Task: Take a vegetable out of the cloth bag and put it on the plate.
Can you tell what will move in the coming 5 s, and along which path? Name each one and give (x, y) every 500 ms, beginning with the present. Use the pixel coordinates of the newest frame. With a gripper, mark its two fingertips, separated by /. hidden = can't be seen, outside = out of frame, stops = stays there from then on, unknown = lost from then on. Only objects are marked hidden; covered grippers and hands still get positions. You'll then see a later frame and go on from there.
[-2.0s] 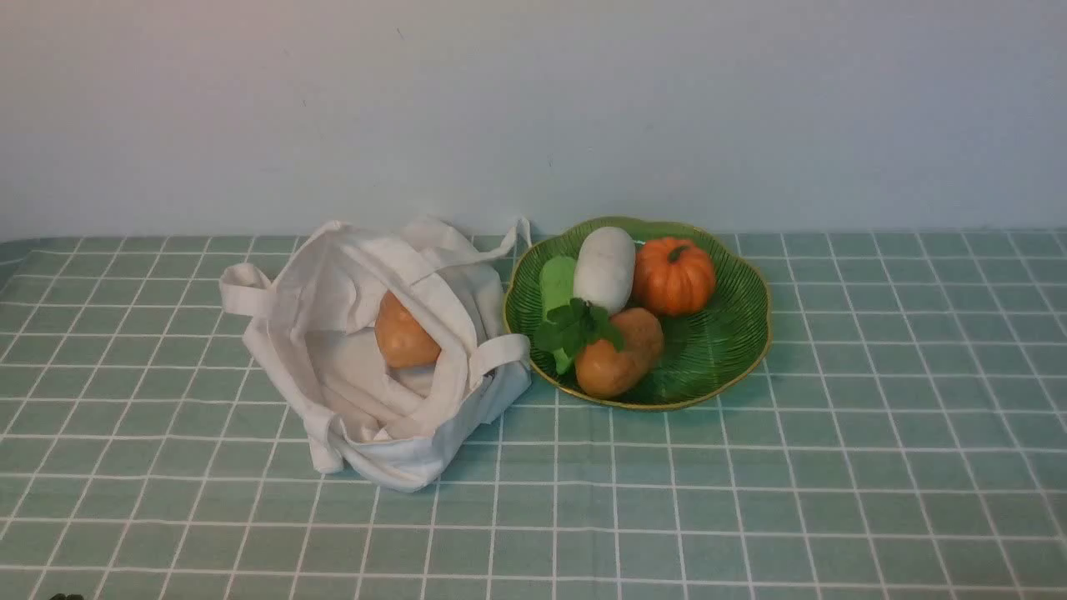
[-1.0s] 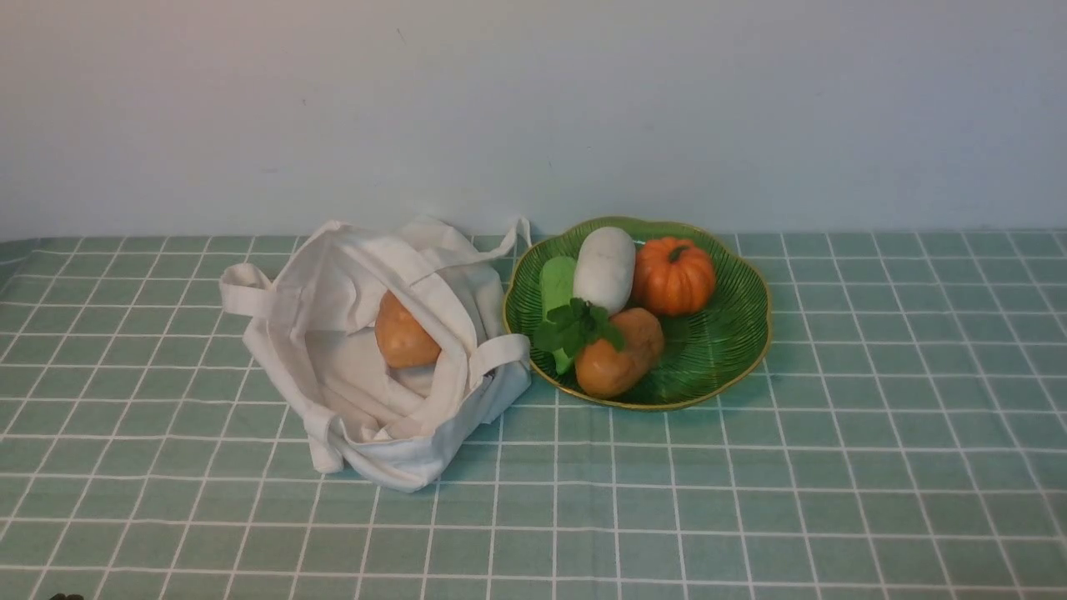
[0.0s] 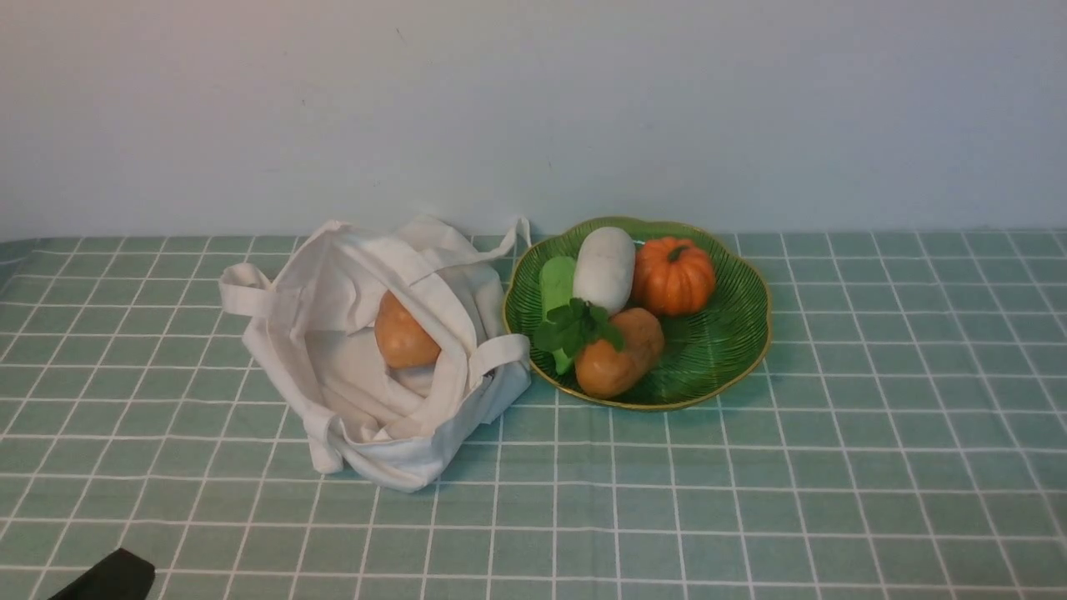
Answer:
brown potato: (408, 328) (408, 328) (408, 328) (408, 328) (408, 328) (405, 328) (418, 325) (426, 326) (405, 342) (357, 361) (330, 372)
white cloth bag: (385, 348) (385, 348) (385, 348) (385, 348) (385, 348) (385, 348) (387, 347) (386, 347) (377, 353) (355, 376) (345, 405)
robot's left gripper: (133, 572)/(133, 572) (138, 446)/(138, 446) (307, 417)/(318, 415) (357, 387)/(404, 384) (369, 330)/(439, 327) (313, 301)/(372, 310) (366, 322)/(415, 325) (398, 315)/(466, 318) (386, 351)/(447, 346) (297, 354)/(360, 367) (302, 376)/(366, 392)

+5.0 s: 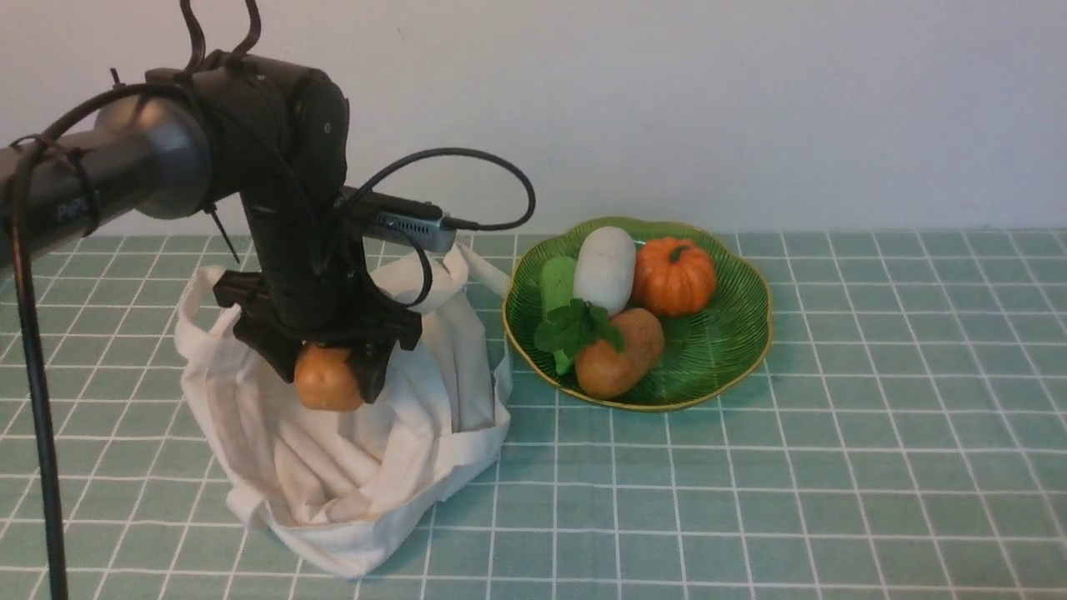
brown potato: (330, 372) (318, 440) (310, 412) (290, 454) (315, 435) (293, 485) (292, 483) (274, 423) (255, 362) (485, 314) (644, 300)
white cloth bag: (345, 405) (338, 432) (338, 435) stops
robot's left gripper: (302, 376)/(366, 392) (292, 447)/(356, 463) (279, 417)/(349, 435) (255, 461)/(325, 481) (278, 440)/(359, 461) (218, 468)/(305, 492) (250, 491)/(338, 491) (254, 485)/(331, 490) (192, 393)/(278, 411) (496, 267)/(560, 302) (625, 277)/(684, 310)

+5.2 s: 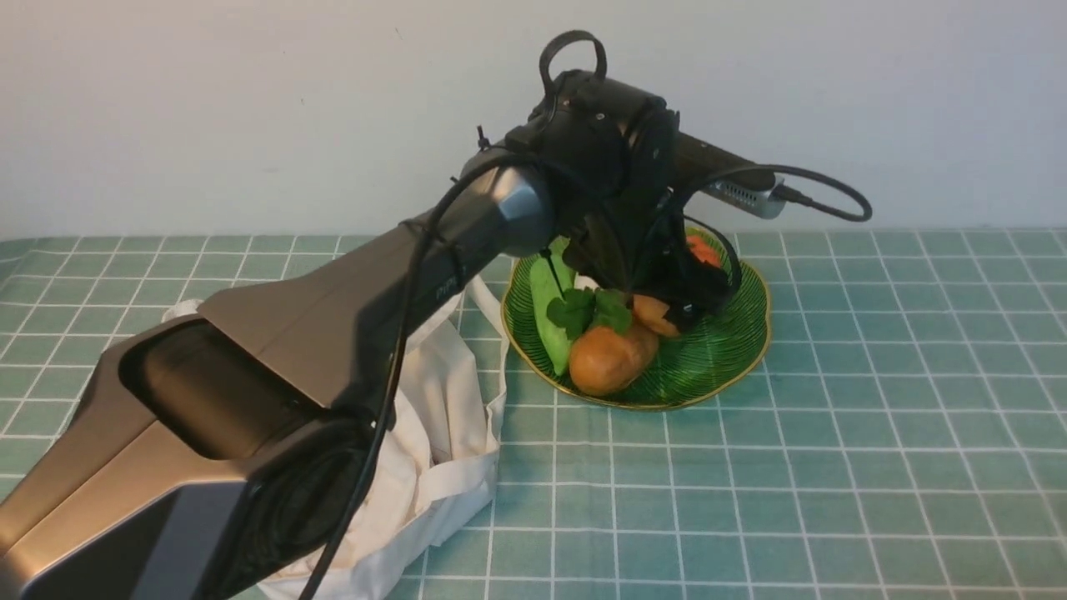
brown potato: (662, 305) (695, 322) (707, 332) stops
robot's left gripper: (619, 283)/(689, 320) (634, 173)/(704, 203) (633, 23)/(633, 23) (398, 292)/(398, 292) (396, 467)/(396, 467) (390, 490)/(390, 490) (185, 483)/(185, 483) (24, 591)/(24, 591) outside stops

